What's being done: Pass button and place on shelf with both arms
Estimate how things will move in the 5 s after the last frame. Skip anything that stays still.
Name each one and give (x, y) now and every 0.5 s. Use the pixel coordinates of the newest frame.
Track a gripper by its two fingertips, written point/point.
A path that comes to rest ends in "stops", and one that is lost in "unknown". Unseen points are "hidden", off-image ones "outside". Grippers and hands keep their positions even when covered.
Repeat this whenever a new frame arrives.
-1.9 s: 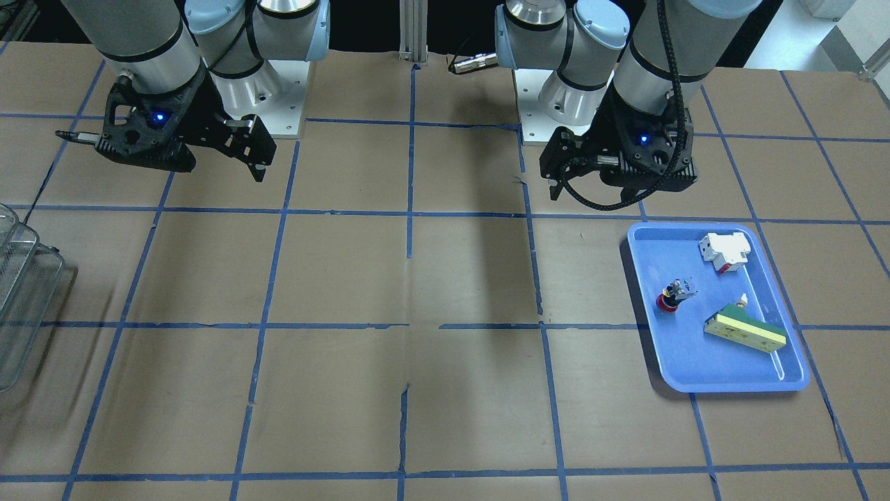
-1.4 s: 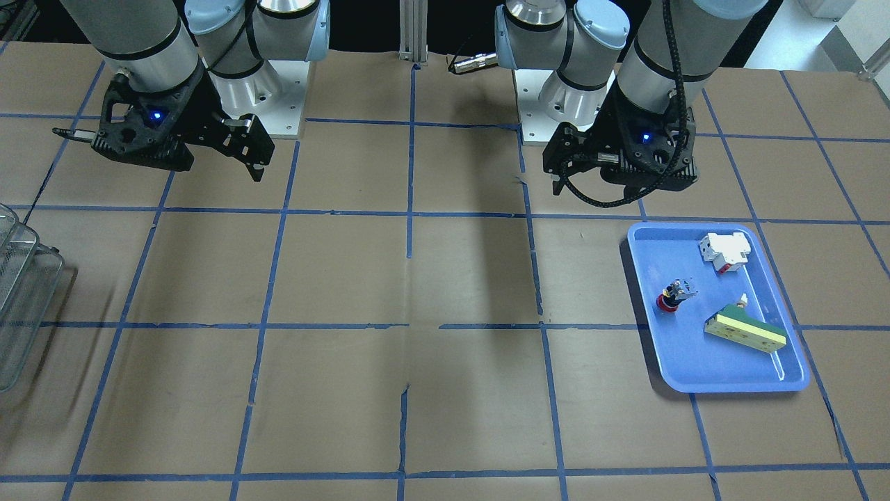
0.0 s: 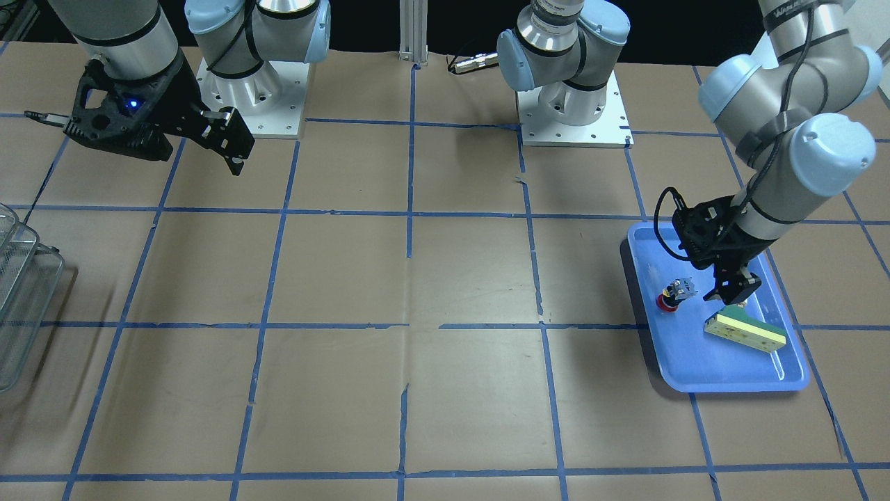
red-capped push button: (676, 294) (676, 294) (676, 294) (676, 294) (642, 289) (597, 282) (550, 275) (425, 230) (378, 206) (337, 184) (326, 176)
robot's left gripper: (706, 294)/(683, 248) (692, 314)/(678, 268) (685, 313)/(674, 268) (682, 304)/(672, 262) (677, 295)/(674, 279) (660, 294)/(656, 277) (555, 281)/(552, 262) (430, 239)/(430, 218) (361, 203)/(363, 183) (337, 190)/(340, 169) (333, 186)/(336, 166)
robot's right gripper: (237, 171)/(171, 157) (237, 171)/(171, 157) (236, 171)/(170, 157) (236, 171)/(170, 158) (239, 173)/(173, 160) (239, 175)/(173, 163) (241, 173)/(174, 165) (248, 165)/(180, 185) (241, 151)/(187, 201) (230, 142)/(193, 200) (268, 141)/(244, 202)

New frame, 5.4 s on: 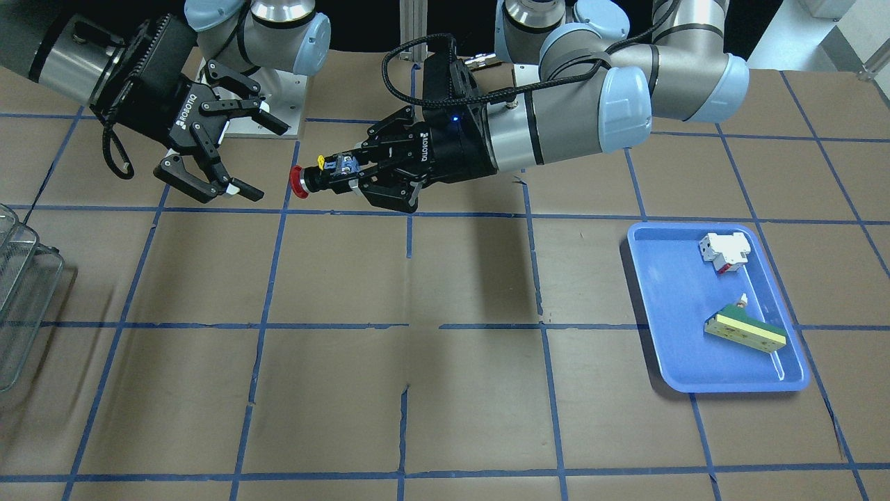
red-capped push button: (324, 174) (315, 159) (307, 143) (300, 132) (299, 132) (298, 135) (297, 143) (295, 150) (237, 166) (148, 187) (43, 256)
robot's left gripper: (331, 184)/(335, 164) (330, 182)/(333, 162) (313, 153)/(317, 133) (307, 143)/(311, 122) (306, 142)/(310, 122) (306, 143)/(310, 123) (307, 153)/(312, 114) (316, 174)/(318, 110) (357, 206)/(339, 140) (473, 246)/(430, 193) (573, 236)/(514, 201)
robot's right gripper: (286, 134)/(263, 196) (305, 129)/(284, 191) (315, 130)/(296, 191) (314, 129)/(294, 190) (312, 131)/(293, 188) (313, 142)/(302, 172) (307, 148)/(299, 172) (306, 150)/(298, 172) (281, 159)/(273, 180) (163, 185)/(146, 206) (53, 250)/(30, 270)

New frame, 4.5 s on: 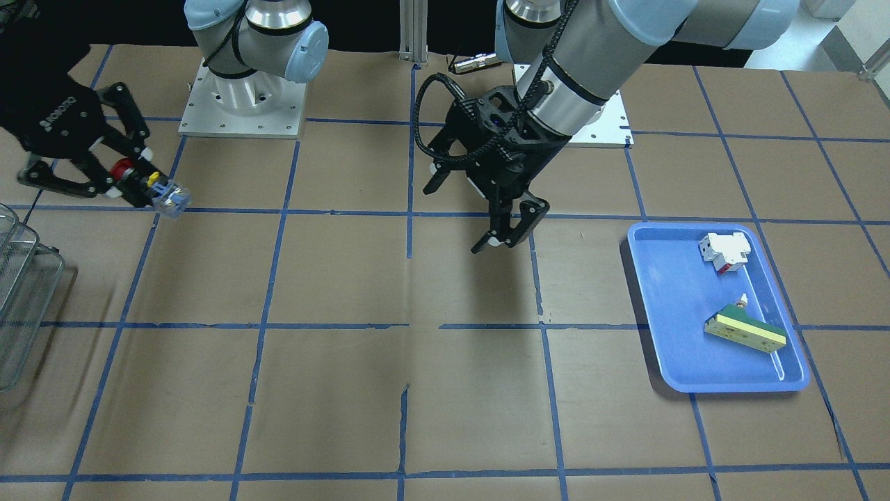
red-capped push button: (150, 185) (45, 254) hidden hidden hidden hidden hidden hidden hidden hidden hidden
robot's left gripper: (470, 246)/(427, 193) (572, 236)/(513, 201) (610, 216)/(548, 189) (636, 201)/(573, 178) (651, 197)/(587, 180) stops
robot's right gripper: (166, 184)/(149, 205) (55, 249)/(32, 269) outside outside outside outside outside outside outside (102, 180)/(35, 167) (243, 157)/(176, 145)

